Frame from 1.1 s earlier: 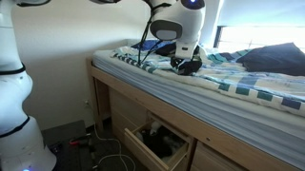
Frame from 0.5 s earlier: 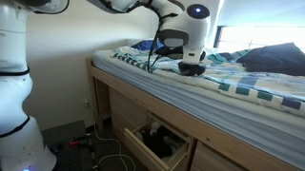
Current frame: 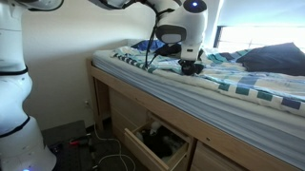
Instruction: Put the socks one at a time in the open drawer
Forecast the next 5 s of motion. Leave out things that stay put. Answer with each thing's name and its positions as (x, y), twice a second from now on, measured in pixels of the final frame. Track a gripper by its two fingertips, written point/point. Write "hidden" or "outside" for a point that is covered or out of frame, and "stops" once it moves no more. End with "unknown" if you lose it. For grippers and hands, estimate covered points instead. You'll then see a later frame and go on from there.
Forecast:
black rolled sock: (192, 69) (175, 71) (151, 75) (134, 81) (133, 92) (134, 105) (142, 115) (148, 127) (153, 134) (155, 137) (158, 139)
gripper: (188, 68)/(192, 66) (171, 70)/(174, 68) (147, 72)/(150, 71) (130, 77)/(133, 76) (130, 88)/(134, 88) (131, 102)/(134, 102) (138, 112)/(141, 112) (144, 118)/(147, 117) (149, 123)/(151, 122) (152, 123)/(154, 123) (155, 123)/(157, 123)

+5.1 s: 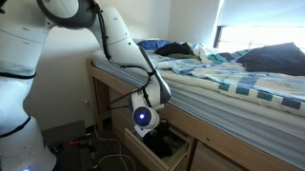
black rolled sock: (159, 140) (160, 141) (162, 145) (163, 147) stops
gripper: (156, 123)/(158, 123) (157, 125)/(160, 125) (160, 131)/(163, 131) (162, 134)/(165, 134) (161, 134)/(168, 136) (158, 133)/(171, 136) (147, 130)/(161, 130) (137, 124)/(152, 123) (133, 121)/(143, 120) (137, 115)/(138, 115) (135, 112)/(140, 112)

